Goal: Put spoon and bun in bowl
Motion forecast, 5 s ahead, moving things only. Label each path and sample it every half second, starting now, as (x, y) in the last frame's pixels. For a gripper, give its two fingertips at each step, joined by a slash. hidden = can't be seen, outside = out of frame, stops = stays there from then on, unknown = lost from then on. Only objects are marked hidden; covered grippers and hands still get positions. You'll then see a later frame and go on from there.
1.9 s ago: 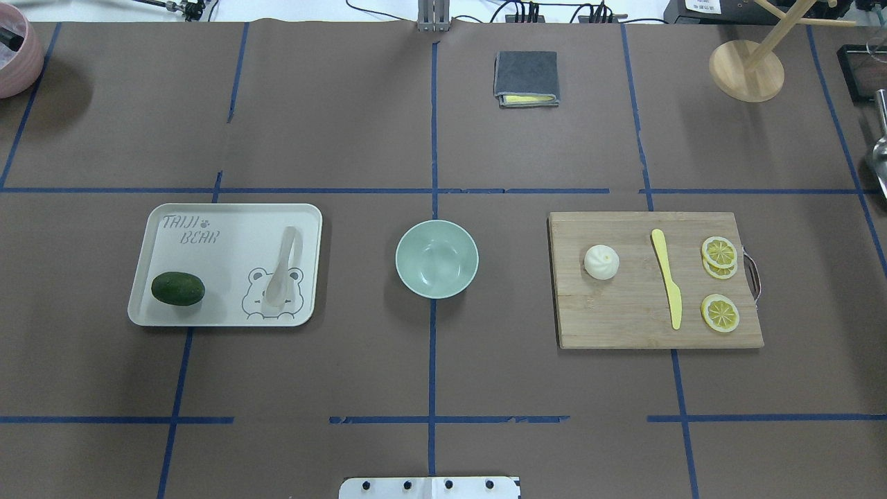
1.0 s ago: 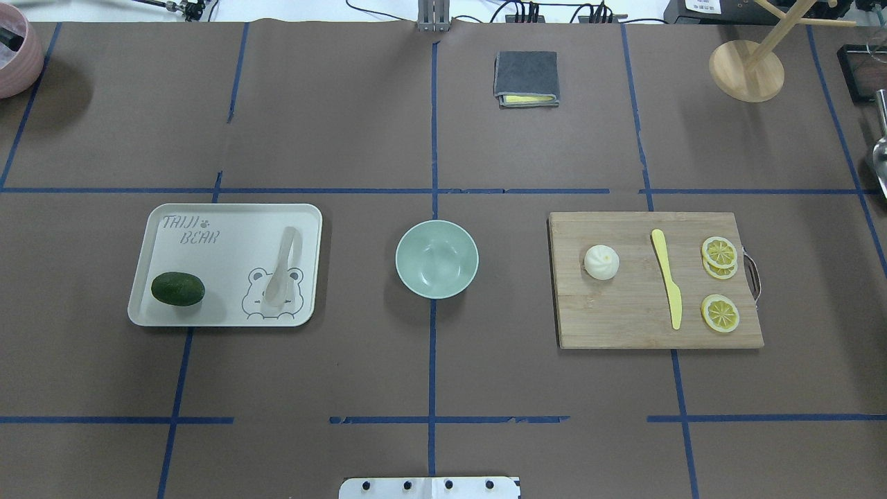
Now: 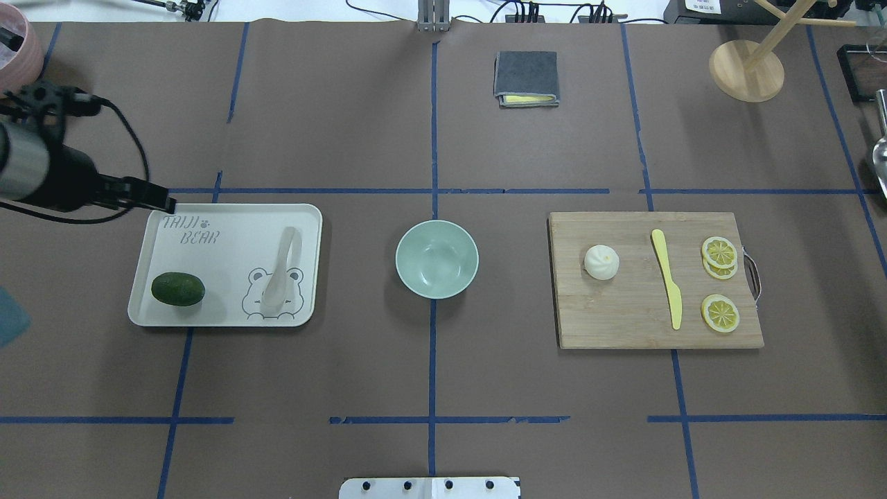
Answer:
white soup spoon: (280, 272) (280, 272) (280, 272) (280, 272) (280, 272) (275, 262) (280, 252) (320, 239) (361, 225) (393, 236) (425, 249)
robot's left gripper: (122, 202)/(174, 206) (230, 232)/(279, 234) (252, 256)/(298, 259) (261, 265)/(301, 269) (270, 268)/(293, 270) (274, 266)/(287, 267) (264, 249)/(277, 251) (294, 228)/(308, 229) (356, 224)/(370, 222) (408, 227)/(421, 225) (423, 249)/(437, 247)
robot's right gripper: outside outside outside outside outside outside outside (843, 164)/outside (743, 179)/(797, 185) (686, 193)/(739, 201) (665, 200)/(719, 208)

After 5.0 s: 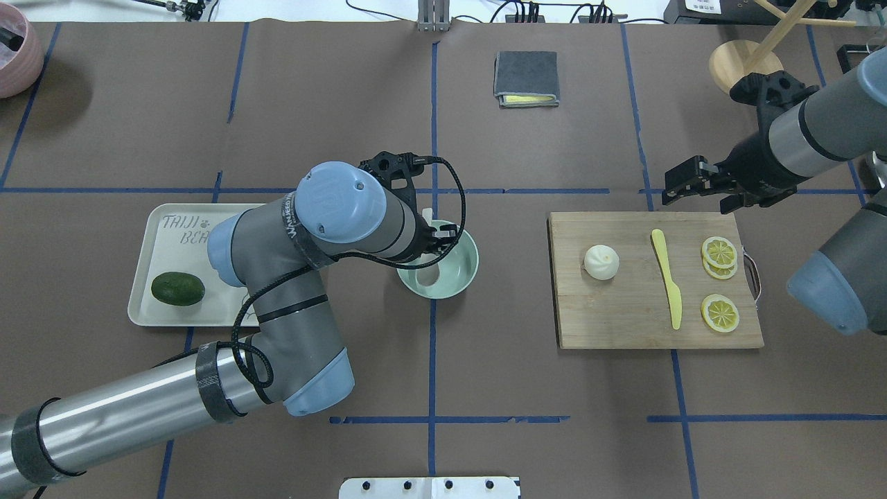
white round bun: (600, 262) (600, 262) (600, 262) (600, 262) (600, 262) (599, 262) (591, 250) (558, 235) (494, 243) (438, 257) (437, 262)
robot's left gripper: (423, 249)/(437, 248) (394, 230)/(445, 222) (322, 167)/(378, 163) (226, 117)/(286, 121) (197, 102)/(259, 108) (194, 102)/(256, 108) (178, 97)/(241, 104) (62, 47)/(129, 68) outside/(31, 64) outside/(8, 63) outside
robot's right gripper: (664, 200)/(717, 208) (647, 209)/(701, 217) (602, 243)/(655, 247) (580, 263)/(631, 264) (584, 263)/(635, 264) (583, 263)/(621, 263) (593, 254)/(601, 255) (558, 228)/(566, 229) (489, 240)/(495, 240) (433, 255)/(439, 255) (414, 258)/(441, 258)

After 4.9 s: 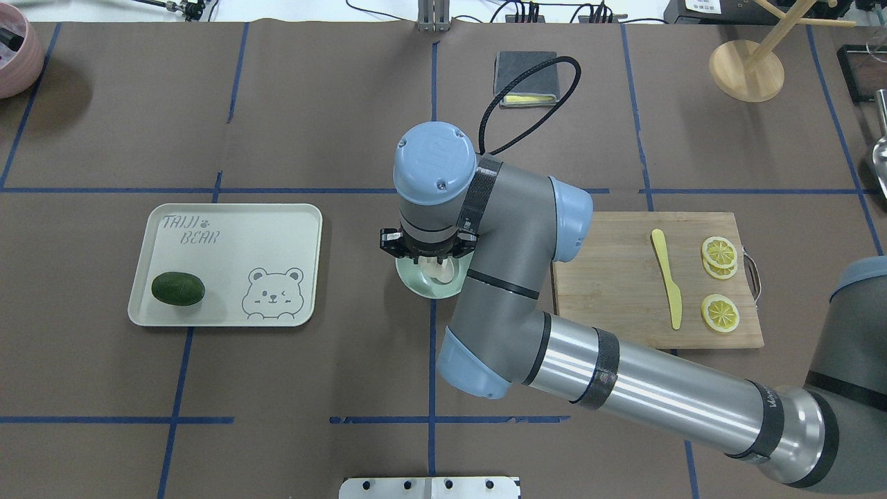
white round bun: (434, 261) (449, 268) stops
robot's right gripper: (420, 259)/(435, 259) (401, 251)/(455, 251) (421, 230)/(477, 232) (560, 190)/(620, 187) (753, 159)/(812, 150) outside outside outside outside outside outside

